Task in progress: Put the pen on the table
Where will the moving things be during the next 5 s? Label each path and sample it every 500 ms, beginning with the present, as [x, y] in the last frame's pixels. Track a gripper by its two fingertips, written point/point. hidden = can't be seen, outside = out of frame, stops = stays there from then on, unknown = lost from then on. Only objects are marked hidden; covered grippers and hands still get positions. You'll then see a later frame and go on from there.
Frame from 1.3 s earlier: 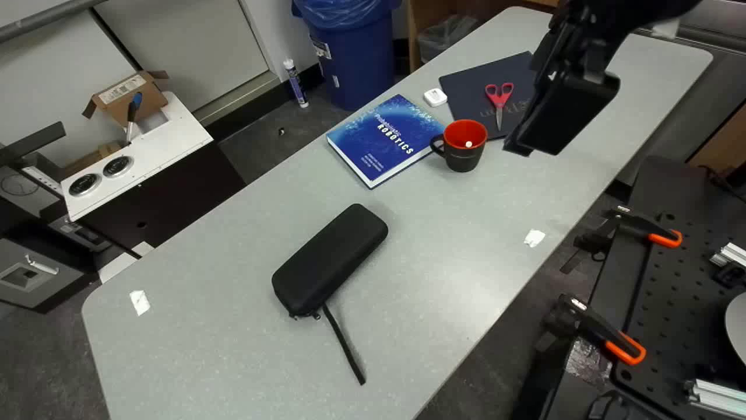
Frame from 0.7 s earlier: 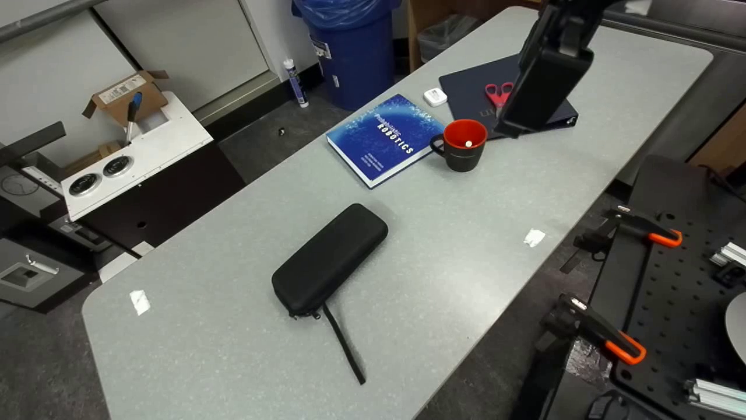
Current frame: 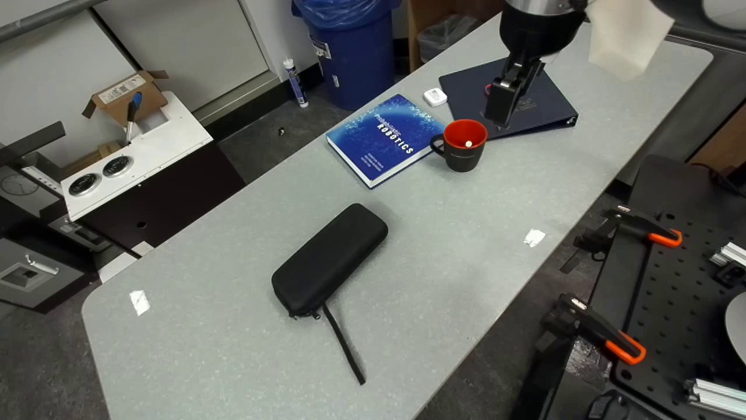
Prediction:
white pen: [465, 148] [465, 148] [465, 148] [465, 148] [465, 148] hidden hidden hidden hidden hidden [450, 202]
gripper: [530, 72]/[500, 120] [525, 79]/[495, 124] [526, 84]/[489, 124] [508, 105]/[471, 137] [490, 120]/[456, 150] [479, 132]/[461, 148] [472, 138]/[468, 141] [471, 118]/[467, 121] [482, 128]/[478, 133] [463, 152]/[460, 156] [445, 167]/[441, 173]

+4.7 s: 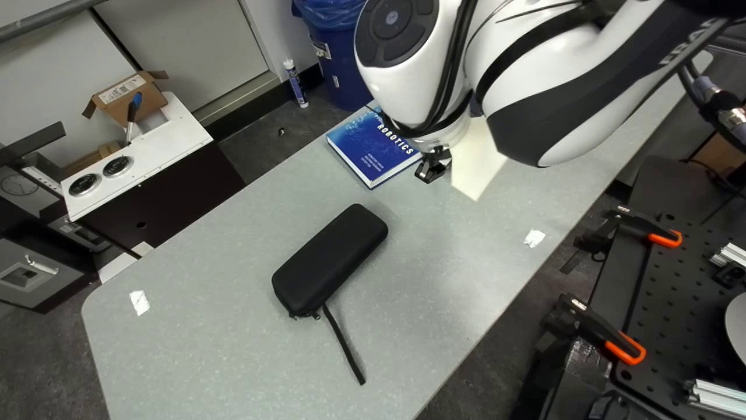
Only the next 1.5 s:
gripper: [452, 158]/[449, 162] [445, 165]/[437, 179] [452, 151]/[430, 186] [453, 146]/[429, 185]

